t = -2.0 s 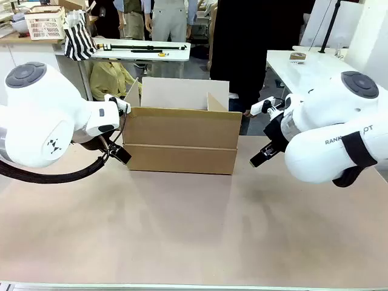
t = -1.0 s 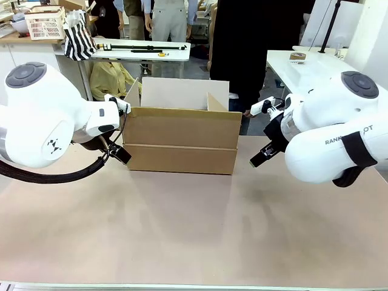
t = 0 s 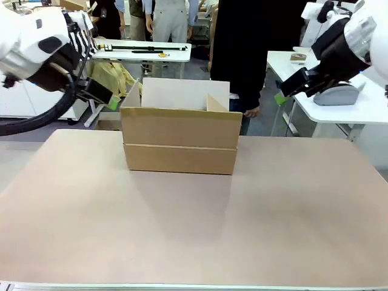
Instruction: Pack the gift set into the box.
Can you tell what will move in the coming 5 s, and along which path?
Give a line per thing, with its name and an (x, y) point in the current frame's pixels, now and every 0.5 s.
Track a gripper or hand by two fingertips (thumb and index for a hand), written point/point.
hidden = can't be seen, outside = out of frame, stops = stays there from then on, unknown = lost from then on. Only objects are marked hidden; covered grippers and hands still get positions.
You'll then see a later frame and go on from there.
gray zippered pouch: (336, 95) (336, 95) (336, 95) (336, 95) (336, 95) (343, 82) (358, 50) (326, 61) (314, 70) stops
hand on the left: (258, 113)/(252, 117) (257, 112)/(252, 116) (256, 112)/(250, 116) (255, 111)/(250, 116) (293, 85)/(293, 91) (341, 52)/(345, 61) (357, 44)/(356, 54) (331, 56)/(329, 64) (322, 63)/(319, 71) (330, 70)/(329, 77) (349, 83)/(354, 89)
robot's left gripper: (114, 109)/(89, 100) (122, 114)/(98, 105) (148, 51)/(135, 63) (48, 41)/(63, 75) (54, 44)/(68, 79) (52, 44)/(65, 79) (118, 64)/(103, 80) (152, 77)/(128, 79) (143, 81)/(118, 81) (136, 97)/(109, 92) (131, 105)/(104, 100)
robot's right gripper: (305, 98)/(277, 102) (301, 106)/(274, 111) (262, 70)/(241, 50) (318, 61)/(330, 9) (314, 62)/(324, 9) (318, 61)/(329, 9) stops

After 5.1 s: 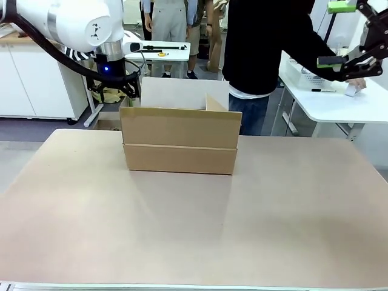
small white box: (354, 89) (337, 78) (314, 67) (313, 72) (312, 75) hidden hidden hidden (311, 75) stops
white marker with black cap: (324, 90) (324, 90) (324, 90) (324, 90) (324, 90) (324, 91) (324, 91) (324, 91) hidden hidden (303, 53)
hand on the left: (353, 85)/(359, 91) (335, 76)/(341, 81) (315, 64)/(319, 67) (314, 69)/(309, 72) (319, 71)/(314, 75) (318, 79)/(317, 83) (317, 87)/(321, 90) (317, 84)/(320, 87) (316, 64)/(315, 69) (317, 64)/(315, 70) (337, 61)/(339, 67)
robot's left gripper: (131, 106)/(104, 101) (126, 104)/(99, 100) (102, 98)/(73, 95) (103, 116)/(75, 119) (109, 78)/(83, 87) (139, 83)/(119, 94) (144, 106)/(121, 111) (132, 111)/(107, 111) (120, 117)/(93, 118) (113, 122)/(88, 128) (104, 126)/(78, 134)

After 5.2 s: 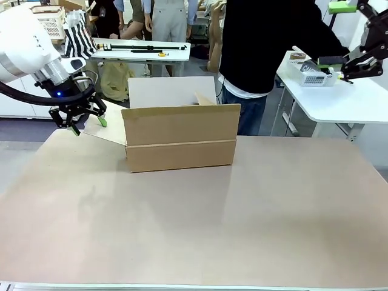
brown cardboard box: (177, 128) (177, 128) (177, 128) (177, 128) (177, 128) (178, 129) (184, 129) (187, 129) stops
white plastic basket: (312, 73) (312, 73) (312, 73) (312, 73) (312, 73) (312, 73) (312, 73) (312, 73) (311, 73) (296, 73) (274, 71)
hand on the left: (346, 60)/(349, 66) outside outside (316, 59)/(318, 64) outside outside outside (304, 76)/(304, 82) (318, 72)/(317, 82) outside outside
robot's right gripper: (317, 61)/(328, 9) (262, 66)/(252, 30) (228, 78)/(204, 68) (234, 77)/(209, 69) (206, 101)/(181, 101) (202, 116)/(177, 121) (210, 113)/(185, 119) (217, 100)/(192, 107) (230, 94)/(206, 102) (233, 105)/(209, 114) (237, 108)/(214, 118)

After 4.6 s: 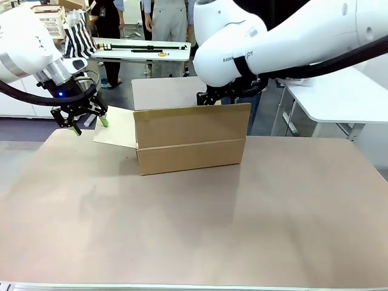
white plastic basket: (292, 73) (268, 71) (238, 70) (215, 66) (197, 59) (184, 59) (179, 62) (182, 63) (184, 63) (184, 63) hidden
gray zippered pouch: hidden hidden (229, 66) (219, 61) (204, 53) (190, 52) (185, 55) (188, 56) (190, 56) (190, 55) hidden
small white box: hidden hidden (209, 66) (195, 60) (174, 51) (156, 51) (149, 55) (152, 55) (153, 55) (154, 55) hidden
hand on the left: outside outside (203, 65)/(199, 73) (189, 59)/(185, 66) (167, 49)/(162, 59) (149, 50)/(145, 60) (141, 54)/(137, 64) (144, 54)/(139, 64) (145, 53)/(140, 63) (145, 53)/(139, 64) (146, 89)/(138, 102)
hand on the right: outside outside outside outside outside outside (209, 47)/(215, 53) (213, 48)/(219, 53) (218, 47)/(224, 53) (221, 47)/(226, 53) (219, 83)/(227, 89)
robot's right gripper: (233, 107)/(210, 116) (238, 109)/(215, 119) (248, 98)/(225, 108) (265, 100)/(240, 109) (266, 105)/(241, 113) (265, 107)/(239, 109) (283, 124)/(259, 119) (281, 132)/(259, 125) stops

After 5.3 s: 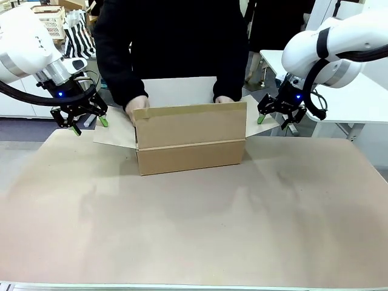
hand on the left: (147, 110)/(137, 125) (148, 118)/(138, 129) (149, 91)/(140, 99) outside outside outside outside outside (126, 119)/(127, 130) (127, 95)/(126, 107) (136, 74)/(131, 85)
hand on the right: (218, 105)/(227, 112) (216, 112)/(226, 119) (229, 92)/(239, 99) outside outside outside outside outside outside outside (245, 105)/(249, 117)
robot's left gripper: (106, 126)/(81, 134) (106, 126)/(81, 134) (106, 126)/(81, 134) (106, 126)/(81, 134) (106, 126)/(81, 134) (106, 126)/(81, 134) (95, 115)/(69, 124) (17, 76)/(13, 107) stops
robot's right gripper: (282, 130)/(259, 123) (282, 130)/(259, 123) (282, 130)/(259, 123) (282, 130)/(259, 123) (282, 130)/(259, 123) (282, 130)/(259, 123) (290, 117)/(268, 107) (365, 92)/(359, 55) (356, 89)/(351, 52) (360, 90)/(354, 53) (361, 90)/(354, 53)

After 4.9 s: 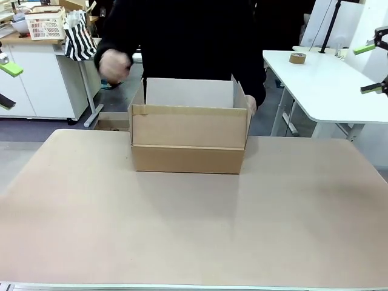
brown cardboard box: (189, 129) (189, 129) (189, 129) (189, 139) (189, 142) (189, 146) (190, 150) (191, 155) (192, 165) stops
hand on the left: (129, 64)/(124, 76) (168, 114)/(159, 120) (133, 126)/(130, 145) (127, 124)/(133, 141) (152, 129)/(145, 143) (161, 121)/(153, 134) (171, 114)/(161, 126) (177, 109)/(169, 121) (170, 117)/(171, 128) stops
hand on the right: (247, 104)/(250, 117) (239, 107)/(244, 118) (230, 111)/(238, 115) (228, 108)/(235, 113) (224, 114)/(232, 120) (215, 112)/(225, 120) (206, 110)/(217, 119) (201, 110)/(212, 121) (207, 117)/(213, 129) stops

